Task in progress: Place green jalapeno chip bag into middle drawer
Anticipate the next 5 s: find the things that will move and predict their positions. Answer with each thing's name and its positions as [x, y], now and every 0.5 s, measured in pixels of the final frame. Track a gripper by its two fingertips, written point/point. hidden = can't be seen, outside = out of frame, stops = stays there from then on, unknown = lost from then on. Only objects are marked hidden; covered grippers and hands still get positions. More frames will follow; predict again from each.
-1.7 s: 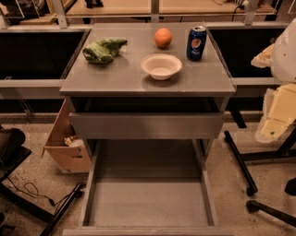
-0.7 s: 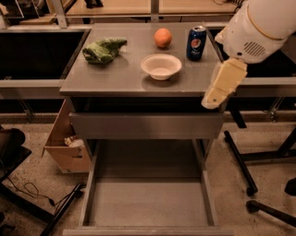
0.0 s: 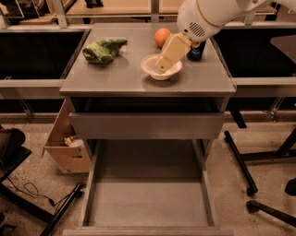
green jalapeno chip bag: [104, 50] [104, 50] [104, 50] [104, 50] [104, 50] [104, 50] [103, 50] [102, 49] [104, 47] [105, 46] [108, 33]
robot gripper: [156, 71]/[178, 18] [150, 66]/[173, 13] [137, 60]/[157, 18] [121, 56]/[137, 24] [102, 52]/[117, 26] [95, 56]/[109, 32] [93, 56]/[103, 36] [95, 52]/[101, 40] [99, 47]/[101, 43] [99, 46]/[101, 41] [101, 30]/[103, 26]

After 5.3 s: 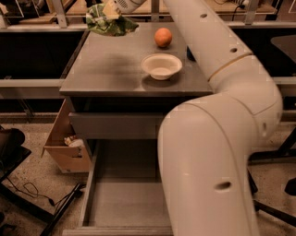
green jalapeno chip bag: [110, 21] [125, 0] hidden hidden hidden [156, 35] [153, 46] [157, 93] [158, 137] [157, 161] [156, 178]
robot gripper: [103, 14]/[105, 10] outside outside outside outside [144, 16]/[146, 10] [140, 28]/[143, 22] [147, 82]/[149, 76] [150, 130]/[151, 124] [151, 157]/[152, 152] [151, 175]/[152, 170]

